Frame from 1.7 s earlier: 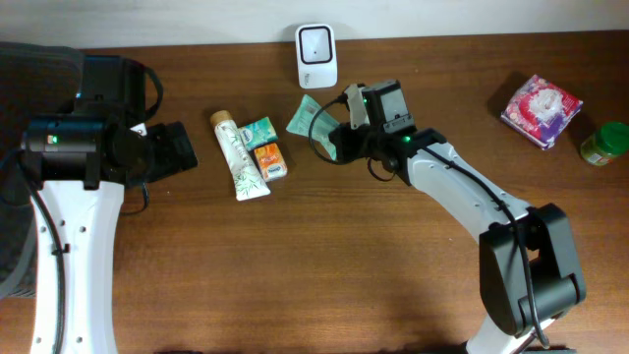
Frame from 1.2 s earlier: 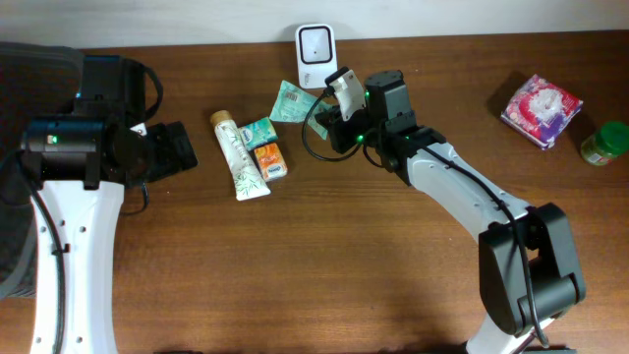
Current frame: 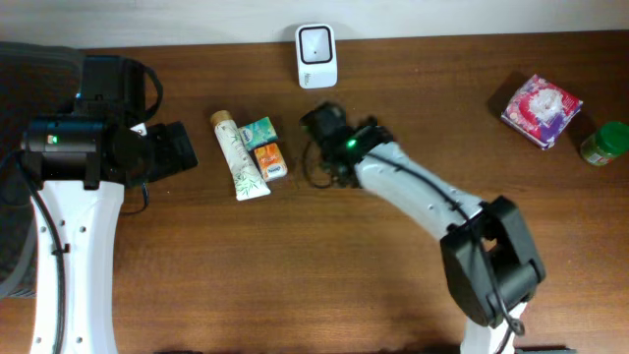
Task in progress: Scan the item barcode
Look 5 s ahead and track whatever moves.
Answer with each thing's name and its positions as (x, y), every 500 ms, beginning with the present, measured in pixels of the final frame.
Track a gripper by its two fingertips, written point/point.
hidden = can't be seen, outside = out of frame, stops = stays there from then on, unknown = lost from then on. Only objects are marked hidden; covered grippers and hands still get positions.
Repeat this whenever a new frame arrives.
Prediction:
mint green wipes packet: hidden (366, 157) (358, 161) (352, 168) (358, 170) (352, 170) (337, 172) (322, 174) (378, 164) (378, 165) (333, 46)
right gripper: (349, 180)/(375, 133) (351, 171)/(374, 147) (345, 165)/(361, 154) (355, 152)/(373, 150) (370, 143)/(408, 146) (320, 148)/(370, 150) (320, 160)/(347, 157) (319, 171)/(325, 163) (408, 144)/(442, 153) (365, 165)/(386, 163) (328, 53)/(338, 50)

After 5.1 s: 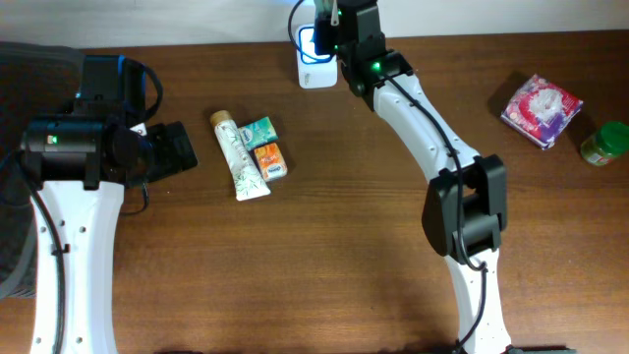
mint green wipes packet: (324, 10) (459, 86) (567, 148) stops
orange tissue pack: (270, 162) (270, 162) (270, 162) (270, 162) (270, 162) (270, 162) (284, 163) (304, 163) hidden (318, 170) (318, 171)
right gripper: (320, 24)/(328, 20) (458, 80)/(468, 80) (549, 128)/(559, 128) (451, 137)/(457, 128) (354, 147)/(354, 128) (274, 158)/(273, 134) (277, 160)/(292, 150) (286, 162)/(313, 162) (295, 174)/(321, 182) (337, 159)/(358, 168) (324, 167)/(337, 165)

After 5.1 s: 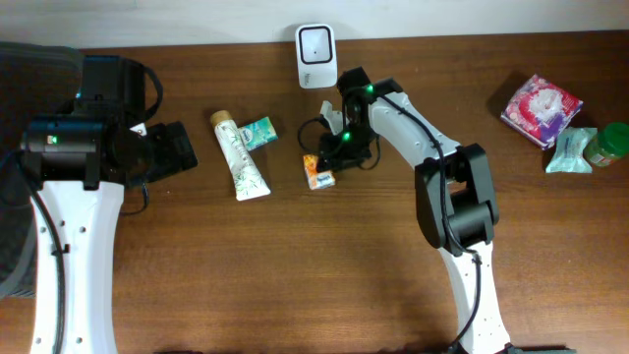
orange tissue pack: (318, 171) (359, 108) (342, 100) hidden hidden (577, 119) stops
teal tissue pack: (258, 133) (258, 133) (258, 133) (258, 133) (258, 133) (258, 133) (267, 149) (277, 169) (281, 182) (282, 188) (280, 192)
right gripper: (318, 169)/(330, 165) (364, 111)/(365, 104) (346, 99)/(348, 92) (325, 38)/(329, 29) (475, 83)/(495, 85) (394, 91)/(399, 81) (284, 122)/(284, 111) (280, 168)/(291, 165) (282, 182)/(294, 179) (285, 179)/(293, 176) (281, 187)/(289, 183)

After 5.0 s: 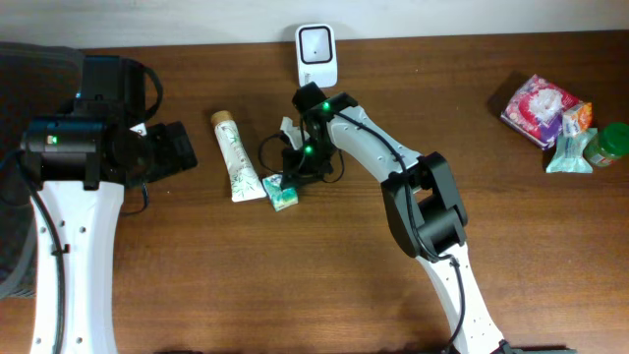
teal tissue pack: (280, 192) (354, 106) (352, 72) hidden (392, 112) (389, 117) (361, 79) hidden hidden hidden (533, 162)
right gripper: (281, 187)/(289, 183) (361, 107)/(362, 102) (359, 76)/(358, 66) (336, 42)/(338, 33) (379, 54)/(378, 37) (398, 100)/(401, 88) (363, 76)/(367, 71) (326, 38)/(331, 32) (296, 56)/(301, 46) (268, 97)/(270, 81) (240, 137)/(238, 115)

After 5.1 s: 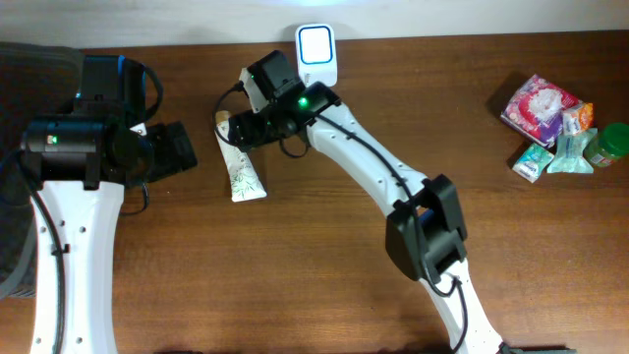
white tube with gold cap: (238, 158) (255, 168) (317, 174) (325, 175) (331, 172) (327, 151) (331, 106) (358, 125) (354, 156) (387, 158) (461, 158)
right gripper: (234, 146)/(232, 122) (250, 172)/(263, 164) (304, 165)/(332, 160) (303, 179)/(327, 173) (315, 170)/(330, 161) (317, 148)/(330, 139) (321, 112)/(331, 102) (326, 138)/(342, 132) (330, 153)/(349, 148) (376, 128)/(396, 127) (450, 106)/(473, 110)

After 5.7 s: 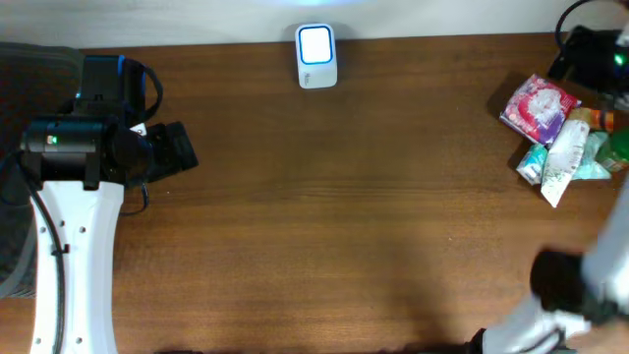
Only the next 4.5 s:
teal tissue pack: (533, 164) (525, 165) (518, 162) stops
left gripper: (183, 126)/(195, 163) (183, 126)/(195, 163) (183, 126)/(195, 163) (189, 132)/(199, 170) (204, 149)/(211, 188) (220, 165)/(222, 206) (215, 185)/(227, 217) (182, 209)/(222, 220) (161, 223)/(219, 221) (161, 223)/(219, 221)
right gripper: (552, 75)/(580, 87) (487, 274)/(486, 228) (453, 254)/(477, 222) (445, 212)/(507, 205) (451, 211)/(512, 208) (457, 209)/(518, 210) (460, 208)/(522, 211) stops

